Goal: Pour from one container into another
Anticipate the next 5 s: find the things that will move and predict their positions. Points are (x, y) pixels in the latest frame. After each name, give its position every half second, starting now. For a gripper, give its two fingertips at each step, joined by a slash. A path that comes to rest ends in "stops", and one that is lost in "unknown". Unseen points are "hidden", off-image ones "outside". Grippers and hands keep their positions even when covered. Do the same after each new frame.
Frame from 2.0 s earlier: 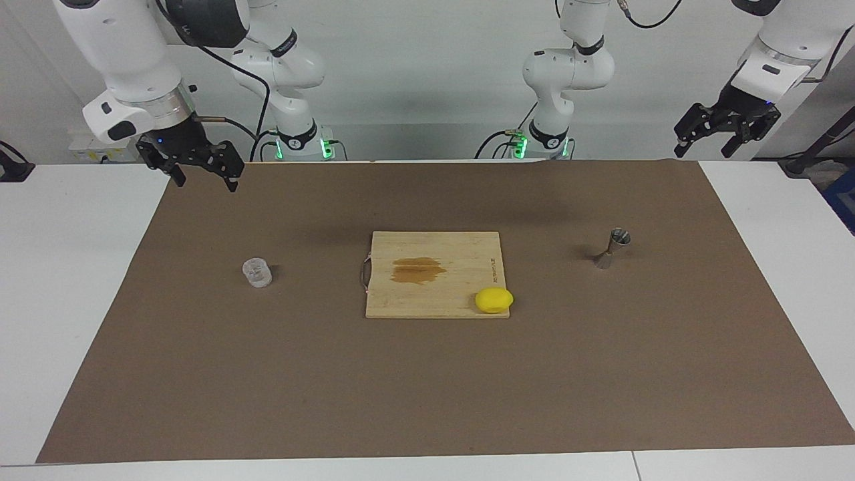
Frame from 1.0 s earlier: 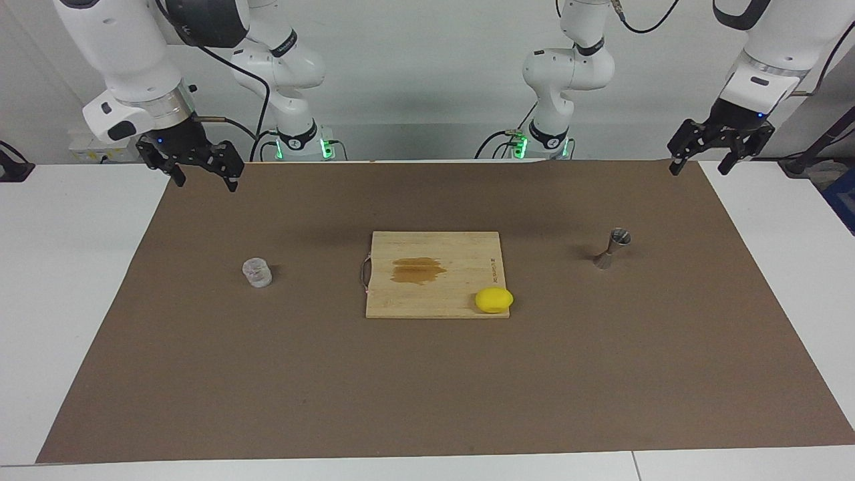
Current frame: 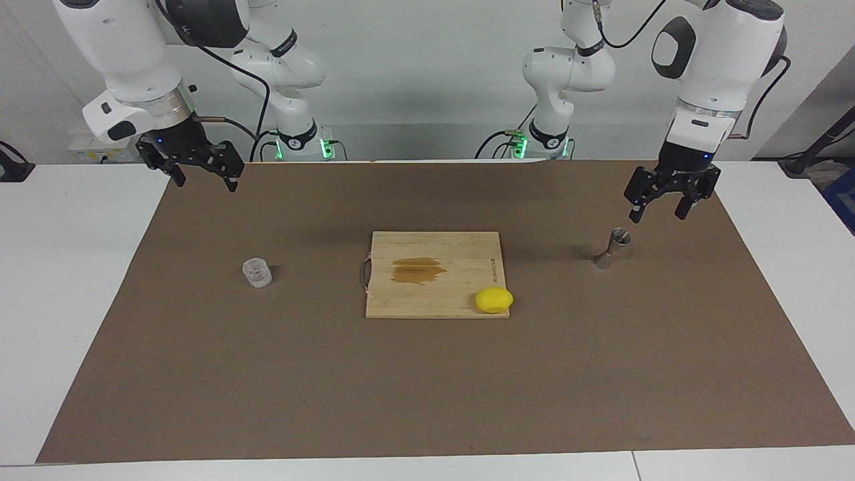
robot's left gripper: (638, 219)/(680, 216) (615, 210)/(659, 208) (575, 198)/(620, 201) (601, 183)/(646, 196) (631, 168)/(668, 196) (648, 169)/(673, 207) (661, 190)/(677, 227) (649, 210)/(664, 244) (633, 217)/(647, 249) (616, 217)/(630, 249) (611, 214)/(623, 246)

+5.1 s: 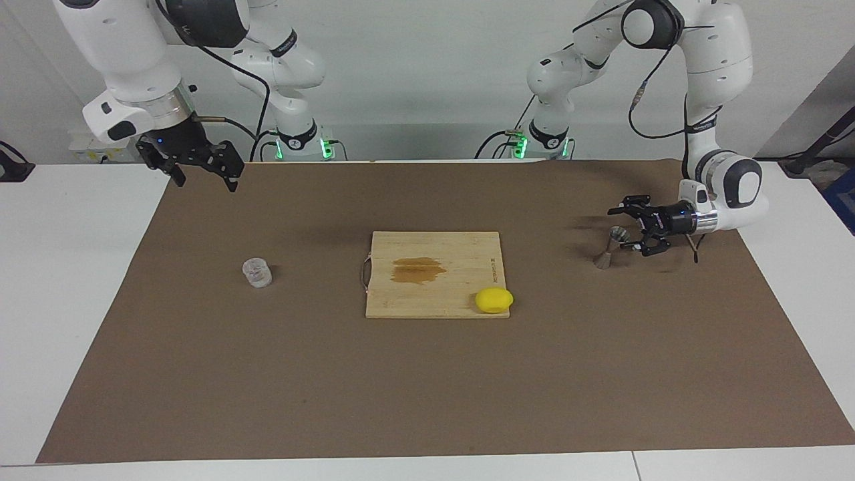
metal jigger: (612, 247) (613, 248) (613, 249) (613, 249) (613, 249) (611, 249) (591, 240) (538, 235) (484, 240) (449, 244) (428, 249)
robot's left gripper: (610, 214)/(622, 246) (611, 217)/(625, 248) (613, 225)/(630, 255) (612, 227)/(629, 256) (611, 231)/(625, 255) (611, 235)/(621, 252) (596, 226)/(603, 243) (546, 210)/(550, 228) (474, 219)/(479, 237) (447, 224)/(454, 243) (410, 231)/(418, 250)

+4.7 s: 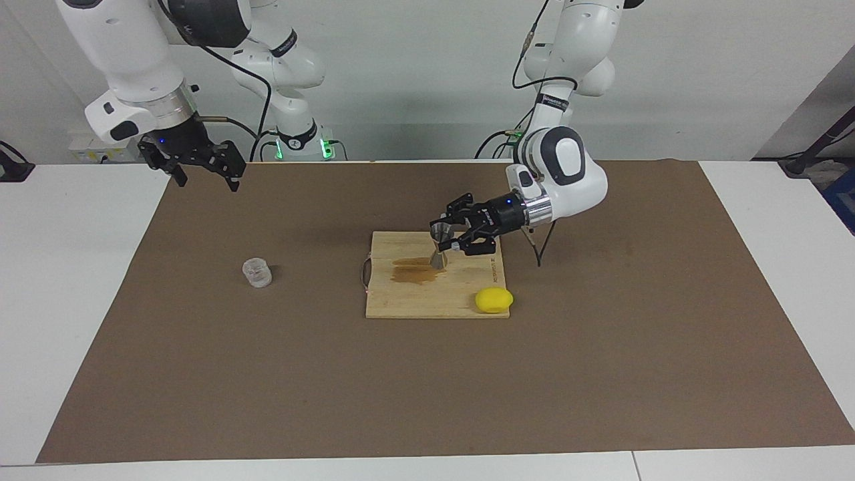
metal jigger: (440, 247) (419, 251) (398, 254) (401, 260) (402, 263) stops
small clear cup: (256, 273) (256, 273) (256, 273) (256, 273) (256, 273) (256, 273) (256, 273) (258, 273) (261, 270) (294, 264) (333, 258)
robot's left gripper: (433, 228)/(441, 247) (398, 237)/(405, 255) (389, 239)/(397, 256) (392, 246)/(400, 263) (393, 247)/(403, 267) (406, 245)/(423, 274) (442, 234)/(460, 261) (487, 216)/(506, 240) (545, 201)/(559, 225) (617, 185)/(632, 208) (669, 158)/(684, 181)
robot's right gripper: (185, 183)/(234, 187) (185, 185)/(226, 193) (190, 202)/(214, 219) (209, 231)/(217, 251) (220, 255)/(222, 277) (230, 260)/(226, 289) (248, 261)/(243, 291) (258, 260)/(255, 286) (263, 266)/(261, 282) (288, 259)/(287, 276) (332, 254)/(331, 273)

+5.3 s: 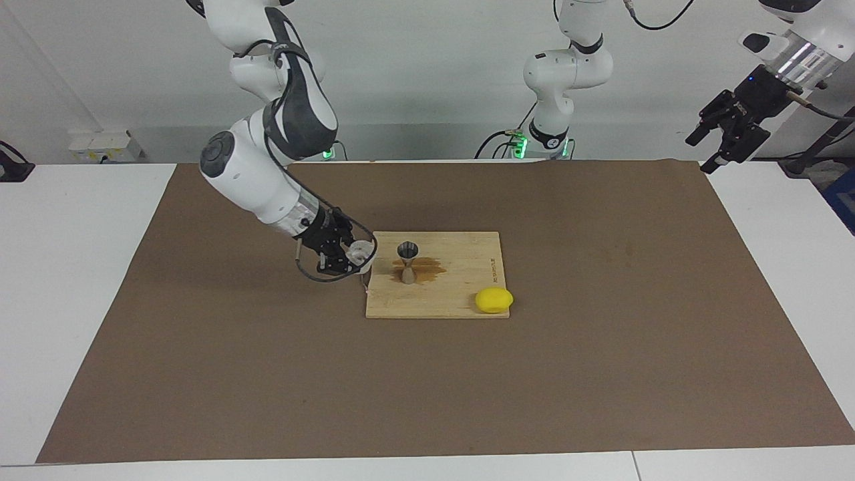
small clear cup: (361, 257) (383, 255) (387, 252) (387, 249) (387, 249) (387, 250) (372, 256) (320, 267) (282, 267) (267, 270) (262, 272)
robot's left gripper: (693, 143)/(708, 168) (709, 136)/(737, 166) (699, 136)/(744, 161) (676, 143)/(726, 155) (674, 145)/(723, 149) (656, 151)/(704, 155) (657, 166)/(704, 169) (661, 175)/(707, 178) (664, 171)/(711, 172) stops
robot's right gripper: (358, 251)/(356, 270) (376, 251)/(376, 269) (381, 249)/(386, 266) (380, 245)/(388, 260) (382, 243)/(390, 258) (383, 243)/(388, 259) (368, 250)/(370, 269) (313, 263)/(310, 282) (280, 261)/(275, 280) (270, 266)/(267, 283) (264, 267)/(258, 285)

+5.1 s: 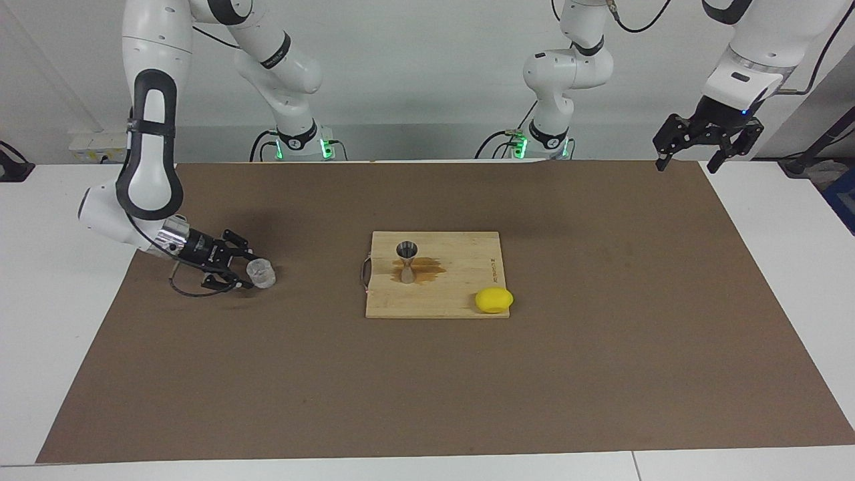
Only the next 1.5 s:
robot's right gripper: (260, 264)/(253, 286) (236, 245)/(227, 274) (241, 237)/(254, 259) (225, 234)/(258, 251)

